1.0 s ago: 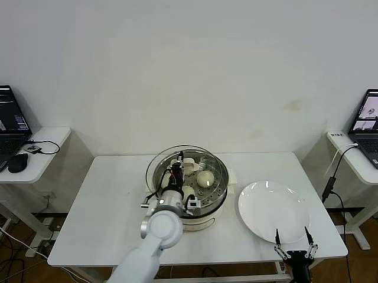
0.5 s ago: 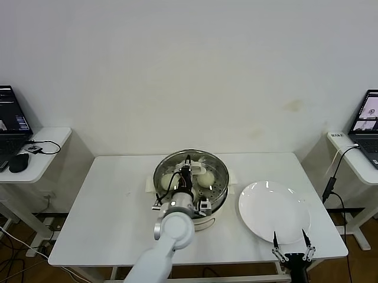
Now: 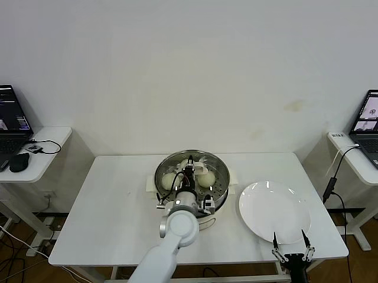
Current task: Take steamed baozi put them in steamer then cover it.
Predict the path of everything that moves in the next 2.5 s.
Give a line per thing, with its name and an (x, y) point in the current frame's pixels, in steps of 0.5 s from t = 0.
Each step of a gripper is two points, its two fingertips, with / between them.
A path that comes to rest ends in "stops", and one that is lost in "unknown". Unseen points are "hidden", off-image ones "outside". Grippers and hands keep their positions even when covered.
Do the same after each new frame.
robot's left gripper: (193, 155)/(193, 157) (193, 155)/(194, 158) (191, 152)/(193, 166) (171, 159)/(180, 178) (111, 182)/(139, 193) (83, 218)/(112, 218)
robot's right gripper: (303, 231)/(277, 233) (302, 231)/(275, 233) (299, 232)/(273, 234) (297, 234)/(271, 236) (292, 234)/(266, 238) (286, 238)/(261, 244)

